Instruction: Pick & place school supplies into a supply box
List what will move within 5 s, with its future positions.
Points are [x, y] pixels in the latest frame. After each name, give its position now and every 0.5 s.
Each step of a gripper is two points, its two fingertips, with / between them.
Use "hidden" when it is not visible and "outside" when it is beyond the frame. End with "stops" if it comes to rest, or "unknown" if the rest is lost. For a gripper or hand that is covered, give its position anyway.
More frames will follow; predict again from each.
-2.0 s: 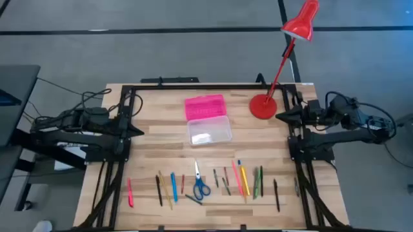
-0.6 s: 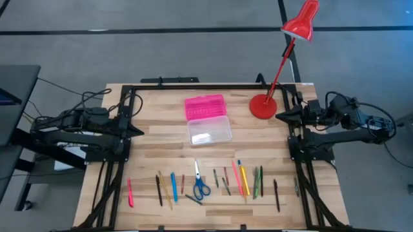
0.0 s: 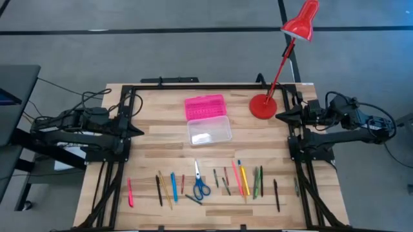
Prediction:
robot's left gripper: [145, 133]/[145, 133] [145, 133]/[145, 133] [145, 133]/[145, 133] [145, 133]/[145, 133] [145, 133]/[145, 133] [145, 133]/[145, 133] [146, 135]/[146, 135] [153, 122]/[153, 122] [161, 120]/[161, 122] [187, 127]/[187, 133] [182, 158]/[181, 163]
robot's right gripper: [274, 117]/[274, 117] [274, 117]/[274, 117] [274, 117]/[274, 117] [274, 117]/[274, 117] [274, 117]/[274, 117] [274, 117]/[274, 117] [274, 115]/[274, 115] [268, 110]/[268, 110] [265, 109]/[265, 108] [254, 129]/[256, 120] [235, 161]/[235, 154]

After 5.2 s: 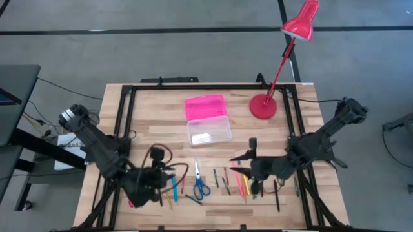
robot's left gripper: [175, 170]/[175, 175] [163, 181]/[164, 186] [154, 179]/[156, 182] [154, 180]/[157, 184] [152, 181]/[159, 186] [157, 184]/[164, 189] [156, 186]/[162, 191] [155, 186]/[161, 191] [152, 187]/[158, 192] [152, 189]/[155, 190] [154, 186]/[155, 187]
robot's right gripper: [229, 167]/[229, 160] [221, 169]/[221, 163] [223, 177]/[224, 171] [224, 174]/[225, 168] [223, 172]/[224, 166] [225, 177]/[226, 171] stops

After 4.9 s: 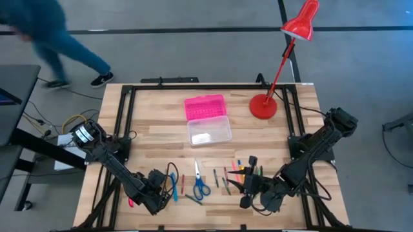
robot's left gripper: [153, 187]/[154, 188] [147, 166]/[149, 167] [156, 155]/[156, 156] [181, 147]/[181, 148] [207, 126]/[207, 127] [205, 124]/[206, 125] [204, 123]/[205, 127] [199, 138]/[200, 144] [178, 154]/[180, 160] [165, 163]/[167, 168] [164, 165]/[167, 170]
robot's right gripper: [227, 179]/[228, 173] [227, 179]/[228, 173] [227, 178]/[229, 172] [228, 178]/[229, 172] [231, 176]/[232, 170] [236, 175]/[238, 169] [237, 174]/[238, 168] [242, 173]/[244, 168] [254, 173]/[257, 169] [262, 178]/[266, 175] [271, 185]/[276, 183]

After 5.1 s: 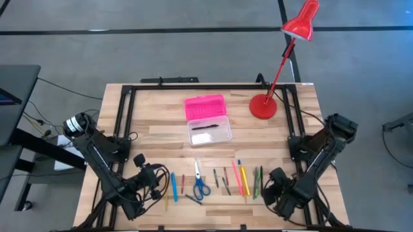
robot's left gripper: [165, 165]/[168, 171] [167, 167]/[170, 172] [167, 168]/[170, 173] [167, 168]/[170, 173] [167, 168]/[170, 173] [167, 167]/[170, 173] [168, 165]/[171, 171] [168, 165]/[170, 171] [163, 157]/[166, 162] stops
robot's right gripper: [273, 189]/[278, 186] [275, 193]/[280, 191] [274, 194]/[278, 192] [276, 192]/[276, 192] [277, 188]/[277, 188] [273, 172]/[273, 172] [241, 149]/[241, 149] [220, 131]/[220, 131] [210, 124]/[210, 124] stops

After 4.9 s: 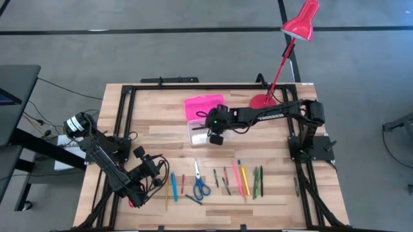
robot's left gripper: [163, 154]/[165, 159] [156, 162]/[159, 166] [145, 177]/[149, 180] [129, 178]/[134, 181] [129, 182]/[134, 184] [129, 184]/[133, 186] [128, 187]/[133, 190] [134, 187]/[139, 190] [138, 189]/[141, 191] [141, 188]/[142, 189] [152, 177]/[153, 178]
robot's right gripper: [210, 127]/[210, 124] [208, 131]/[209, 127] [209, 153]/[210, 148] [215, 170]/[216, 164] [218, 175]/[219, 170] stops

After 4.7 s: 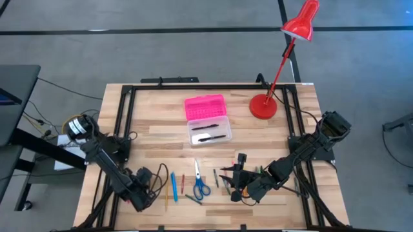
pink pen: [133, 189] hidden hidden [157, 156] [158, 155] [161, 153] hidden hidden [203, 132] stops
robot's left gripper: [146, 184]/[147, 185] [156, 171]/[157, 172] [161, 154]/[161, 155] [162, 153]/[163, 155] [162, 154]/[163, 154] [173, 148]/[173, 149] [202, 130]/[203, 131] [208, 123]/[208, 124] [206, 122]/[207, 125] [206, 123]/[207, 128] [188, 147]/[189, 153]
robot's right gripper: [219, 175]/[220, 170] [219, 175]/[220, 170] [220, 175]/[221, 170] [223, 173]/[224, 168] [223, 173]/[224, 168] [223, 173]/[224, 168] [224, 173]/[225, 168] [228, 169]/[229, 164] [228, 170]/[230, 165] [229, 170]/[230, 165] [240, 173]/[242, 169]

